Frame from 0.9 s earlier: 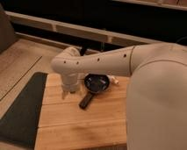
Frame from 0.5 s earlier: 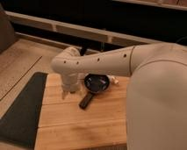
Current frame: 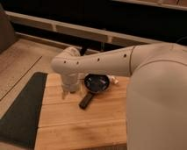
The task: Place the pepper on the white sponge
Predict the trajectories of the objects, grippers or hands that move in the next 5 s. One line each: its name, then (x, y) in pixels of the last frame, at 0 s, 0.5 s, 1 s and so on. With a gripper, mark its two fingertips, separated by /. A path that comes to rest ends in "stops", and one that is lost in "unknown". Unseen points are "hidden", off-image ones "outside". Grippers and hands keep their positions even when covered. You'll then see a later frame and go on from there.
robot's right gripper: (65, 99)/(84, 97) (65, 99)/(84, 97) (65, 99)/(84, 97) (66, 97)/(84, 94) (75, 81)/(92, 78) (76, 77)/(93, 74) (75, 73)/(90, 67) (72, 73)/(85, 66) (74, 71)/(87, 65) (74, 71)/(86, 65) (73, 71)/(85, 66)

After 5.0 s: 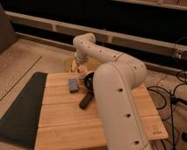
red chili pepper: (81, 71) (81, 71) (83, 71) (84, 65) (79, 59) (68, 62) (70, 73) (72, 80) (72, 79) (73, 79) hidden
robot's right gripper: (73, 71)/(85, 66) (76, 71)/(83, 68) (80, 69)/(81, 69) (82, 62)/(83, 62) (75, 56)/(76, 55) (62, 60)/(63, 59) (67, 70)/(68, 70) (69, 76)/(70, 75) (69, 75)/(70, 74) (70, 76)/(71, 75) (69, 78)/(75, 74)

